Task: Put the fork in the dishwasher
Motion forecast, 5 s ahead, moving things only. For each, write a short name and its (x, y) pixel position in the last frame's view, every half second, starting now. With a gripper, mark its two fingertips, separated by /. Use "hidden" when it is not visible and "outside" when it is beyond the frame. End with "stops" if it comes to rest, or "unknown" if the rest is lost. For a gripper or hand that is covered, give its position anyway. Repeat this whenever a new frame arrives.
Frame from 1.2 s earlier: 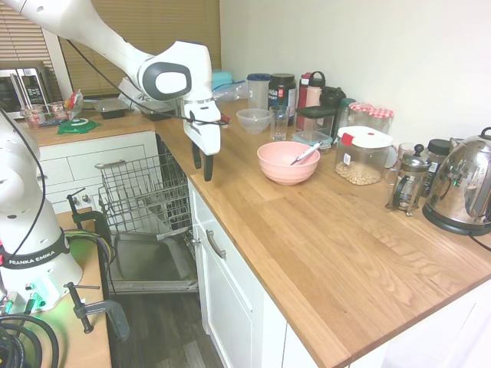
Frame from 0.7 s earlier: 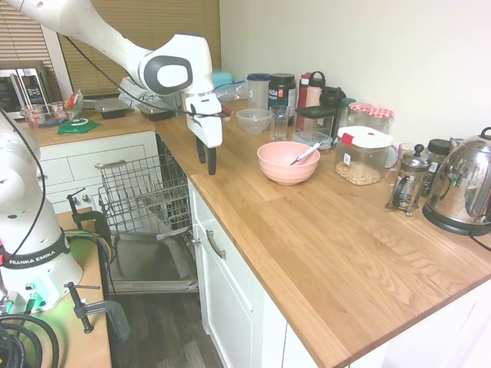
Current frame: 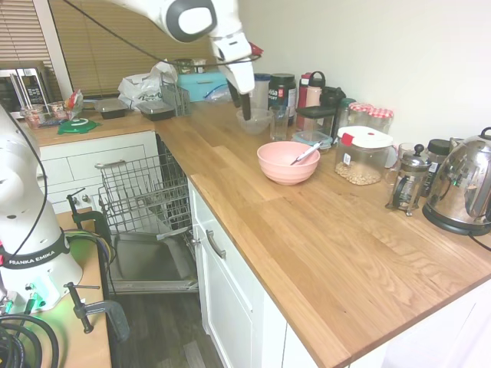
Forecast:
white-handled fork: (304, 156) (304, 156) (304, 156) (304, 156) (304, 156) (306, 158) (303, 152) (265, 130) (214, 102) (187, 104) (168, 116)
gripper: (252, 120)/(243, 108) (294, 142)/(286, 130) (304, 158)/(297, 145) (303, 165)/(296, 152) (303, 165)/(298, 157) (304, 164)/(302, 162) (304, 157)/(304, 157) (281, 117)/(281, 116) (222, 93)/(222, 93) (162, 97)/(162, 97) (169, 109)/(168, 109)

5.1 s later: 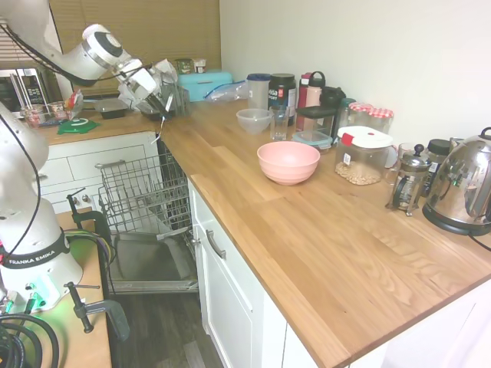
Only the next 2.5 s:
white-handled fork: (163, 119) (152, 135) (150, 152) (160, 163) (161, 167) (162, 168)
gripper: (168, 113)/(168, 114) (154, 130)/(154, 131) (154, 146)/(154, 146) (163, 157)/(163, 157) (164, 160)/(164, 160) (166, 161)/(165, 161)

